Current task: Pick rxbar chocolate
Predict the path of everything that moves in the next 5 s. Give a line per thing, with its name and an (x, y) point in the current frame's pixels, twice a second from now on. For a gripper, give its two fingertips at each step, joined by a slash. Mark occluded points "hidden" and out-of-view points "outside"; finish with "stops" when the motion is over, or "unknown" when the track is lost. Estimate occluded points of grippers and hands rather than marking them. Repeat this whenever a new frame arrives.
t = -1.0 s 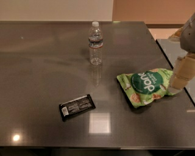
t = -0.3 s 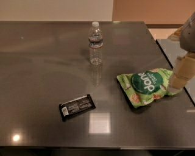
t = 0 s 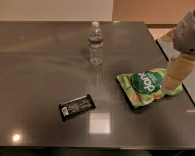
black chocolate bar: (77, 107) (77, 107) (77, 107) (77, 107) (77, 107) (77, 107) (77, 107) (77, 107) (77, 107) (77, 106) (76, 102)
robot gripper: (166, 92)/(161, 39) (145, 95)/(138, 45) (126, 99)/(117, 51) (109, 106)/(100, 58) (93, 113)/(83, 65) (87, 117)/(77, 69) (83, 122)/(73, 75) (82, 122)/(73, 79) (80, 122)/(72, 91) (78, 117)/(72, 97) (76, 109)/(73, 95)

